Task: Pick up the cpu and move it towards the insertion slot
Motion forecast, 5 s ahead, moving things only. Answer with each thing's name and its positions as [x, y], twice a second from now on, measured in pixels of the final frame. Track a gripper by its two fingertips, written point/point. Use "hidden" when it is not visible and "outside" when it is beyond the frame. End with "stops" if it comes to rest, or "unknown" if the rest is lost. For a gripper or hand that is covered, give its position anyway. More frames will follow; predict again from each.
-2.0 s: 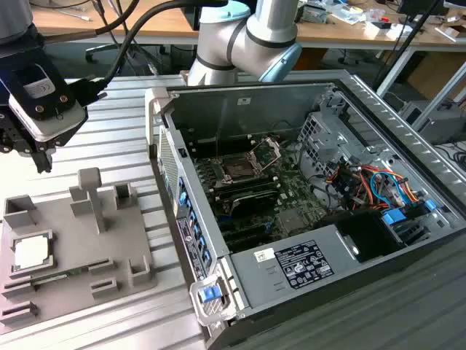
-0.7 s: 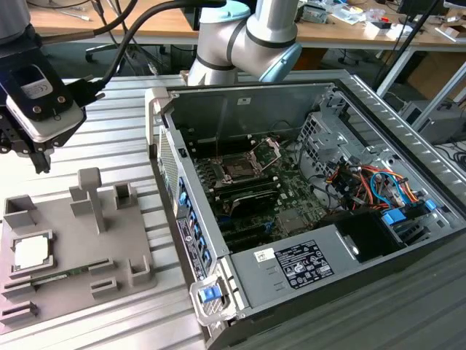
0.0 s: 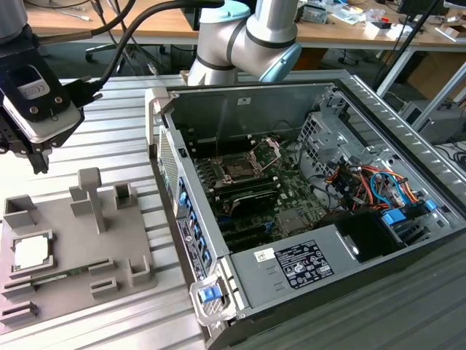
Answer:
gripper: [57, 180]/[57, 180] [56, 180]/[56, 180] [56, 181]/[56, 181] [55, 181]/[55, 181] [55, 181]/[54, 181] [54, 182]/[54, 182] [54, 182]/[53, 182] [52, 183]/[52, 183] [51, 184]/[50, 184] stops

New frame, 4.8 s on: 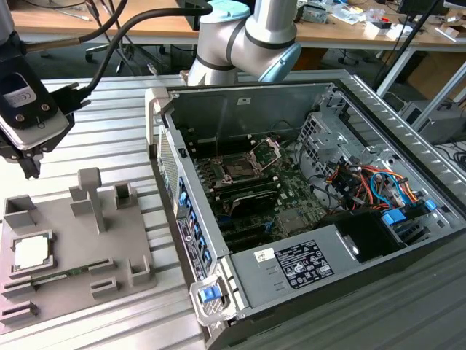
gripper: [49, 184]/[49, 184] [48, 185]/[48, 185] [47, 186]/[47, 186] [46, 186]/[45, 186] [45, 187]/[44, 187] [44, 187]/[44, 188] [43, 188]/[43, 188] [42, 188]/[42, 189] [41, 189]/[41, 189] stops

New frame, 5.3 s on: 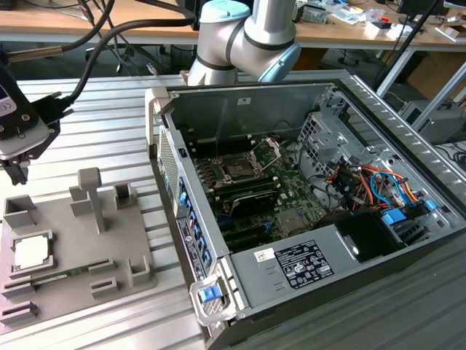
gripper: [38, 191]/[38, 191] [37, 191]/[37, 192] [36, 192]/[35, 192] [34, 193]/[34, 193] [33, 194]/[33, 194] [32, 195]/[31, 196] [31, 196]/[31, 197] stops

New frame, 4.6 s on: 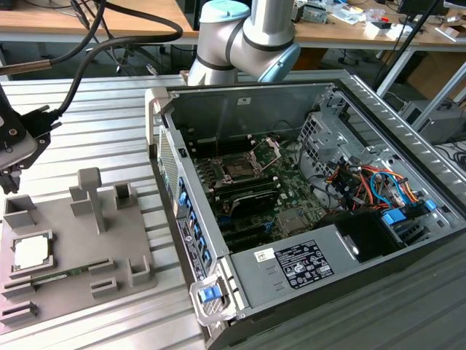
gripper: [31, 199]/[30, 199] [30, 200]/[30, 200] [30, 201]/[30, 201] [30, 202]/[30, 202] [30, 203]/[30, 203] [30, 204]/[30, 204] [30, 205]/[30, 205] [30, 205]/[30, 206] stops

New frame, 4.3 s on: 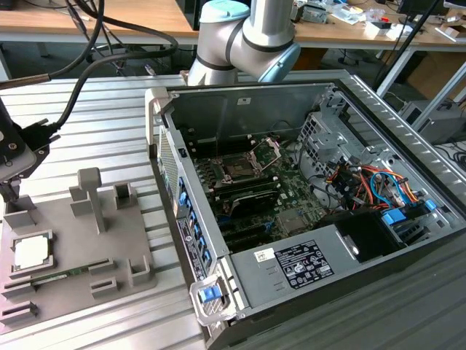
gripper: [30, 207]/[30, 207] [31, 208]/[30, 208] [31, 209]/[31, 209] [31, 210]/[31, 210] [32, 211]/[31, 211] [32, 212]/[32, 212] [33, 214]/[32, 214] [33, 215]/[32, 215] [33, 217]/[33, 217] stops

